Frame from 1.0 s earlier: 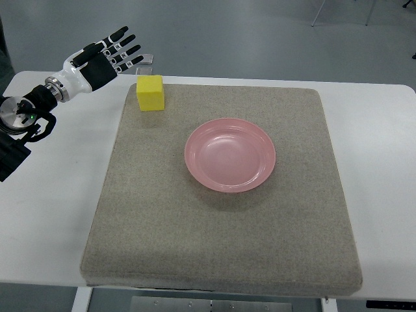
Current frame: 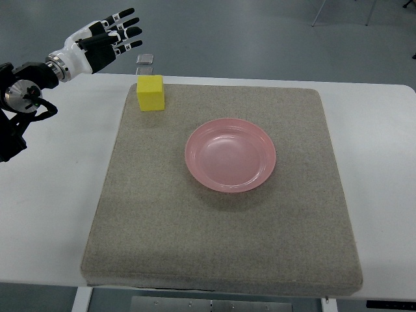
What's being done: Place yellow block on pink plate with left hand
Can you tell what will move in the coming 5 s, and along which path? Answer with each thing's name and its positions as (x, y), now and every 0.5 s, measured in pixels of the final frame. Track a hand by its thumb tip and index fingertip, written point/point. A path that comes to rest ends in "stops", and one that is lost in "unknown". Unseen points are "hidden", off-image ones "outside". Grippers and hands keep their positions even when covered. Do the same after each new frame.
yellow block: (151, 93) (151, 93) (151, 93) (151, 93) (151, 93) (156, 89) (165, 83) (175, 76) (205, 112) (227, 140) (231, 146)
black and white robot hand: (141, 31)/(133, 10) (152, 63)/(151, 23) (149, 101)/(160, 57) (148, 103)/(160, 63) (148, 105)/(159, 68) (153, 102)/(164, 67) (162, 95)/(173, 63) (171, 89)/(182, 58) (198, 124)/(218, 96) (217, 150)/(242, 125) (219, 150)/(246, 121)

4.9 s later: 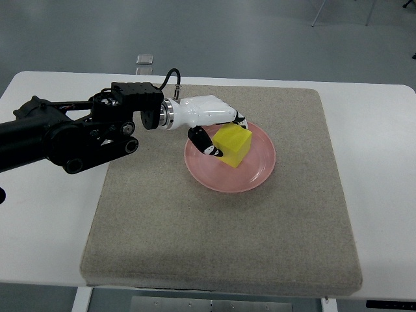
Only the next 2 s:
black and white robot hand: (222, 155)/(247, 130) (208, 136)/(243, 90) (174, 66)/(180, 10) (153, 62)/(154, 25) (131, 58)/(128, 41)

